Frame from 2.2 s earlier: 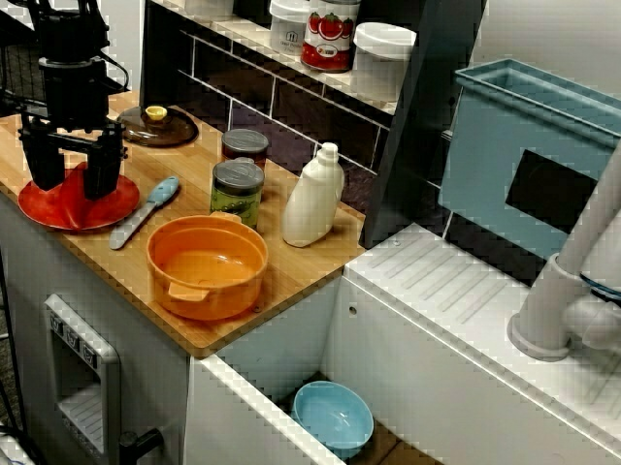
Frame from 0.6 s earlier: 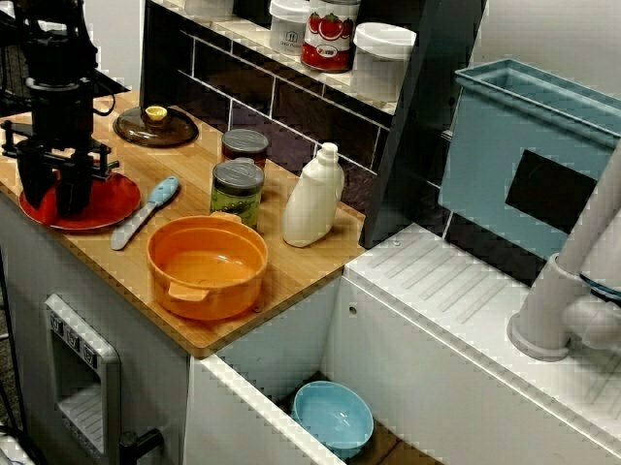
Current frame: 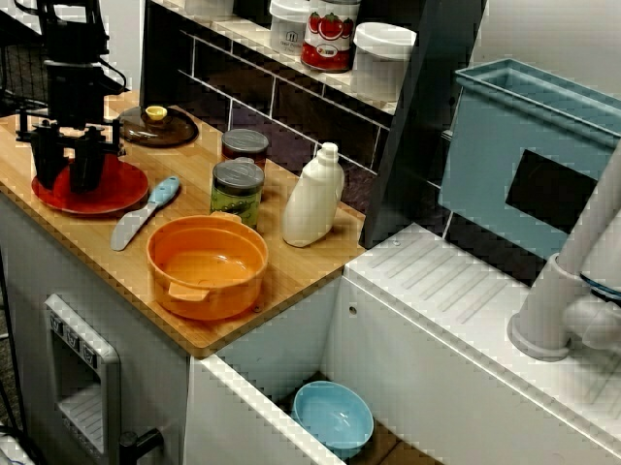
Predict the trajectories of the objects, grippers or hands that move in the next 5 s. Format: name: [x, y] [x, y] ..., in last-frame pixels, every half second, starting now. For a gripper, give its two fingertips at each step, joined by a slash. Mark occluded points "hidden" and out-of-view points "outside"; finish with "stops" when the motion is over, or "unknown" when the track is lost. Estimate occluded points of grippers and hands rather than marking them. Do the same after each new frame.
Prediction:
red chili pepper: [84, 174] [97, 125] [120, 112] [157, 164] [190, 221] [205, 249] stops
black robot gripper: [50, 185]/[82, 190] [59, 136]/[91, 140] [79, 124]/[111, 130] [112, 174]/[145, 184] [145, 229]/[178, 241] [162, 256]/[196, 271] [157, 251]/[200, 268] [150, 240]/[201, 258] [123, 184]/[176, 196] [99, 137]/[154, 143] [106, 151]/[160, 155]

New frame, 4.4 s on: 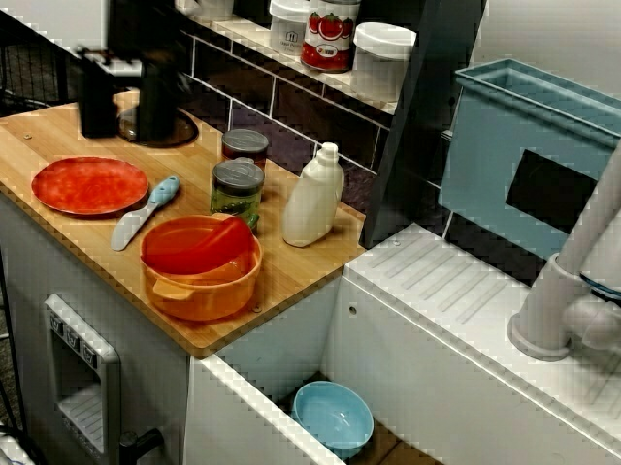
red plate: [90, 186] [90, 186] [90, 186] [90, 186] [90, 186] [90, 186] [92, 181] [96, 170] [95, 166] [95, 172] [94, 178]
toy knife with blue handle: [145, 212] [145, 212] [145, 212] [145, 212] [145, 212] [145, 212] [145, 212] [145, 212] [142, 213] [134, 199] [126, 185]
black robot gripper: [98, 135]/[152, 140] [104, 148]/[158, 152] [111, 161]/[164, 164] [118, 177]/[171, 179] [125, 186]/[178, 188] [132, 183]/[184, 186] [136, 187]/[187, 191] [137, 193]/[186, 198] [138, 196]/[175, 201] [133, 188]/[163, 194] [129, 180]/[152, 188]

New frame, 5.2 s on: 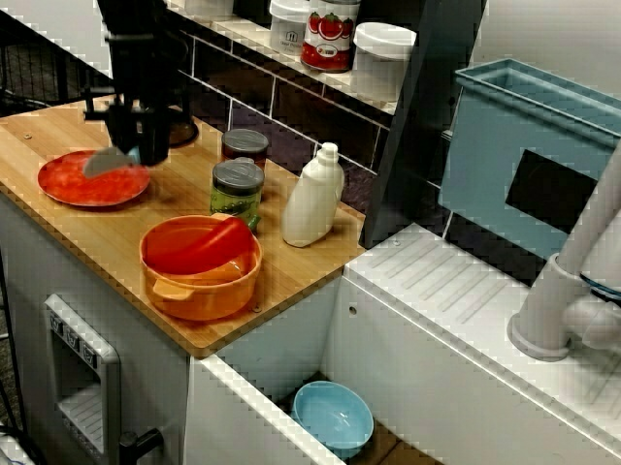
red plate: [94, 178] [94, 178] [94, 178] [94, 178] [94, 178] [94, 178] [94, 178] [94, 178] [94, 178] [108, 177] [111, 180]
toy knife with blue handle: [119, 158] [106, 107] [86, 60] [57, 17] [41, 18] [35, 37] [44, 73] [72, 119] [106, 161] [117, 169] [121, 172]
black robot gripper: [125, 155]/[150, 164] [117, 105]/[141, 115] [101, 58]/[124, 69] [75, 17]/[97, 27] [53, 14]/[76, 24] [43, 31]/[67, 40] [51, 66]/[76, 75] [79, 112]/[102, 120] [110, 153]/[132, 159] [99, 167]/[137, 166] [87, 159]/[135, 155]

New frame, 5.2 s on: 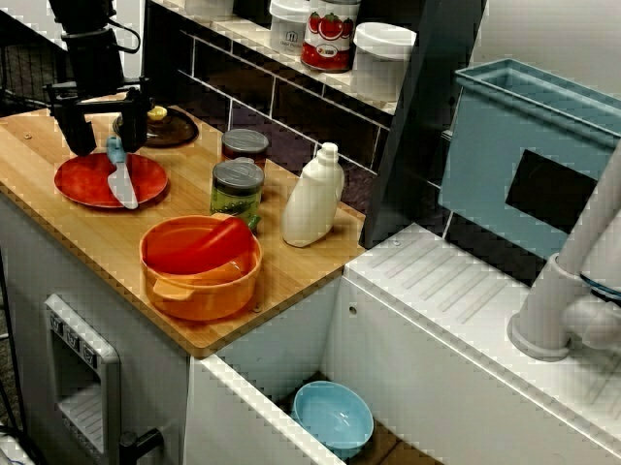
black robot gripper: [82, 153]/[133, 149] [93, 137]/[142, 134] [119, 134]/[167, 135] [137, 141]/[177, 147] [128, 155]/[165, 164] [114, 157]/[149, 172] [100, 158]/[133, 180] [82, 164]/[115, 185] [80, 199]/[114, 221] [71, 209]/[105, 229] [84, 225]/[105, 236]

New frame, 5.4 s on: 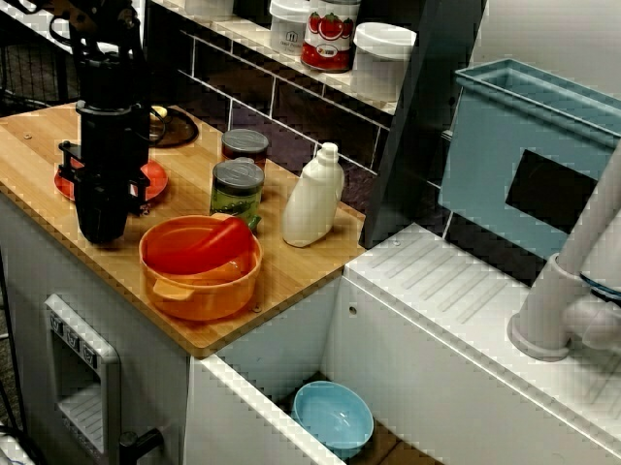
red chili pepper: [202, 248] [202, 248] [211, 251] [212, 280] [214, 290] stops
orange pot: [201, 267] [201, 267] [208, 270] [207, 298] [208, 306] stops
black robot gripper: [94, 237]/[105, 241] [110, 249]/[121, 253] [134, 264]/[146, 268] [167, 263]/[179, 268] [178, 257]/[190, 261] [164, 247]/[177, 248] [149, 236]/[163, 236] [140, 195]/[154, 196] [147, 156]/[161, 157] [178, 123]/[194, 125] [203, 110]/[236, 115]

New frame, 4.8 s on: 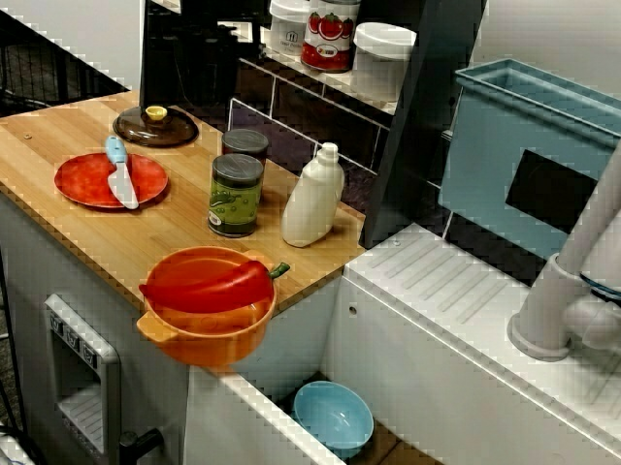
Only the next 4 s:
black robot gripper: [197, 104]/[214, 107] [214, 120]/[263, 128] [239, 133]/[287, 146] [264, 145]/[311, 164] [280, 157]/[326, 179] [282, 167]/[328, 188] [284, 177]/[330, 197] [268, 190]/[316, 210] [259, 192]/[309, 208]

